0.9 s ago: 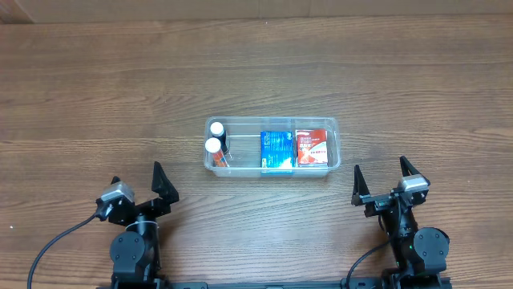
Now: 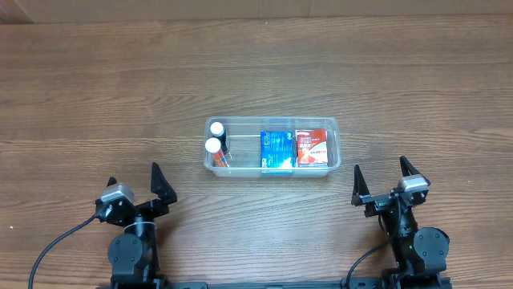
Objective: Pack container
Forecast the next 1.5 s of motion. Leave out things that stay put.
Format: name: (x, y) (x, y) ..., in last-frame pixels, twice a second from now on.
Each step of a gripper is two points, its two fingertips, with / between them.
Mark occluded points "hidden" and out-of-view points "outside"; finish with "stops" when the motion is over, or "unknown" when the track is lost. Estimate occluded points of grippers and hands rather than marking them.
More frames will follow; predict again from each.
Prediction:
robot's left gripper: (116, 178)/(154, 165) (129, 172)/(172, 170) stops

